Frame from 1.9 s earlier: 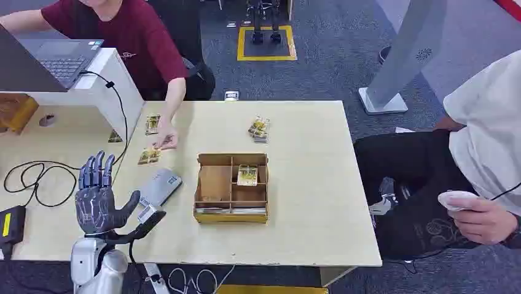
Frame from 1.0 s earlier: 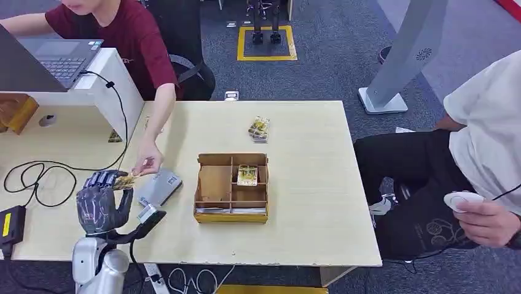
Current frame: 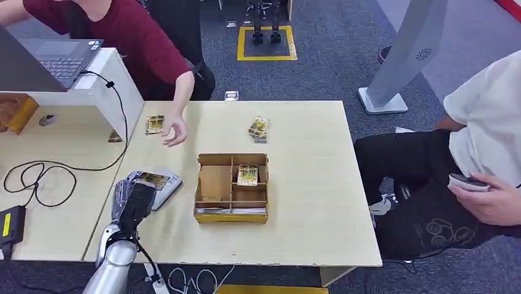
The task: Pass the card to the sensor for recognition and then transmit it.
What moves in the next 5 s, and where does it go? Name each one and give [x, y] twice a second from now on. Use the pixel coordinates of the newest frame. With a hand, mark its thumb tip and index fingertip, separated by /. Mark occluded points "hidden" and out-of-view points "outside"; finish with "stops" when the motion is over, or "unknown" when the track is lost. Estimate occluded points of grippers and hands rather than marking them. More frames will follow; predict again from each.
yellow printed card: [151, 180] [153, 178] [154, 177] [155, 177] [155, 176] [157, 177] [158, 177] [157, 180] [158, 183] [153, 163] [146, 138]
black smartphone: hidden hidden [43, 10] [75, 9] [74, 12] [74, 8] [78, 12] stops
white handheld controller: [470, 183] [453, 194] [440, 203] [433, 209] [430, 211] [432, 210] [427, 213] [418, 219] [433, 201] [431, 186] [424, 174]
left robot hand: [144, 181]/[140, 173] [150, 177]/[146, 168] [153, 175]/[150, 165] [154, 175]/[151, 166] [155, 175]/[153, 167] [156, 176]/[154, 168] [157, 176]/[155, 168] [155, 181]/[152, 173] [156, 183]/[152, 174] [150, 163]/[145, 156] [143, 138]/[136, 133]
human hand on the left: outside outside [41, 4]/[35, 12] [89, 8]/[74, 11] [95, 18]/[78, 18] [88, 13]/[68, 10] [85, 6]/[64, 5] stops
middle human hand: [163, 135]/[164, 143] [183, 128]/[185, 134] [196, 125]/[197, 129] [197, 131]/[199, 136] [199, 140]/[201, 144] [199, 139]/[202, 143] [199, 139]/[201, 143] [197, 140]/[200, 144] [197, 140]/[199, 144] [195, 138]/[198, 144] [193, 137]/[196, 143]
human hand on the right: [471, 174]/[449, 187] [452, 184]/[435, 199] [437, 192]/[424, 208] [428, 197]/[416, 212] [425, 200]/[414, 215] [428, 198]/[416, 214] [422, 202]/[412, 216] [413, 208]/[404, 224] [433, 191]/[416, 205] [429, 177]/[415, 189] [418, 164]/[409, 176]

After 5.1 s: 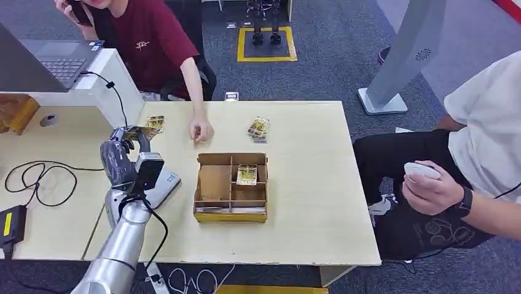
yellow printed card: [144, 132] [134, 124] [140, 120] [145, 119] stops
black smartphone: [80, 12] [72, 8] [59, 9] [49, 5] [48, 2] [49, 1] [50, 2] [55, 2] [66, 2] hidden hidden
white handheld controller: [422, 171] [422, 171] [450, 166] hidden hidden hidden [486, 157] [467, 165] [465, 166] [476, 160] [479, 158]
left robot hand: [142, 133]/[134, 128] [133, 127]/[124, 120] [142, 131]/[121, 114] [168, 147]/[136, 111] [188, 181]/[163, 131] [196, 218]/[186, 167] [199, 249]/[201, 202] [201, 243]/[210, 206] [201, 223]/[210, 190] [203, 222]/[209, 186] [207, 222]/[209, 184]
human hand on the left: [84, 4]/[66, 6] [80, 3]/[56, 2] [70, 7]/[42, 3] [62, 3]/[33, 2] [61, 1]/[35, 1] [64, 1]/[40, 1] [65, 1]/[41, 1] [69, 1]/[46, 2] [77, 1]/[55, 1] [105, 2]/[92, 0] [99, 2]/[86, 0]
middle human hand: [192, 136]/[195, 143] [134, 113]/[142, 128] [153, 115]/[150, 123] [151, 111]/[152, 116] [151, 104]/[155, 108] [126, 78]/[124, 77] [85, 40]/[72, 32] [85, 39]/[72, 35] stops
human hand on the right: [416, 162]/[408, 174] [416, 161]/[407, 173] [452, 157]/[431, 168] [501, 152]/[493, 165] [514, 146]/[514, 162] [500, 146]/[496, 157] [484, 150]/[470, 152] [469, 161]/[451, 164] [468, 163]/[450, 166] [477, 157]/[459, 158] [478, 154]/[461, 155]

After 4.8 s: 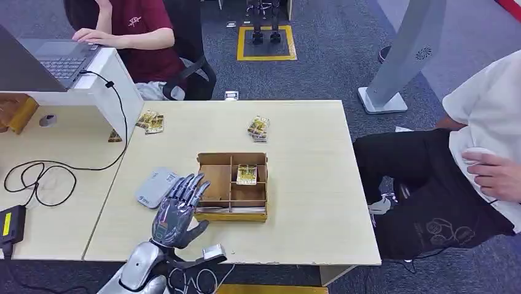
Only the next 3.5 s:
thin white-edged card: [212, 211] [212, 211] [212, 211] [212, 211] [212, 212] [204, 194] [189, 168] [158, 136]
white handheld controller: [480, 158] [476, 159] [473, 160] [475, 161] [478, 160] [494, 148] [503, 140] [478, 154]
left robot hand: [207, 222]/[208, 184] [207, 222]/[209, 184] [208, 223]/[210, 184] [208, 221]/[213, 189] [205, 215]/[209, 204] [197, 196]/[201, 190] [183, 171]/[186, 164] [153, 139]/[157, 132]
human hand on the left: [107, 2]/[97, 0] [87, 2]/[71, 0] [69, 2]/[47, 1] [80, 2]/[64, 0] [81, 1]/[67, 0] [76, 1]/[59, 1] [72, 1]/[51, 1] [72, 2]/[50, 1]
middle human hand: [85, 40]/[72, 38] [85, 38]/[71, 35] [83, 37]/[69, 33] [111, 44]/[101, 39] [93, 39]/[79, 35] [85, 37]/[69, 35] [92, 42]/[79, 39] [130, 58]/[127, 53]
human hand on the right: [479, 153]/[462, 154] [476, 156]/[458, 157] [473, 158]/[456, 159] [476, 160]/[459, 162] [478, 158]/[460, 160] [495, 147]/[477, 150] [506, 140]/[487, 144] [484, 157]/[462, 160]

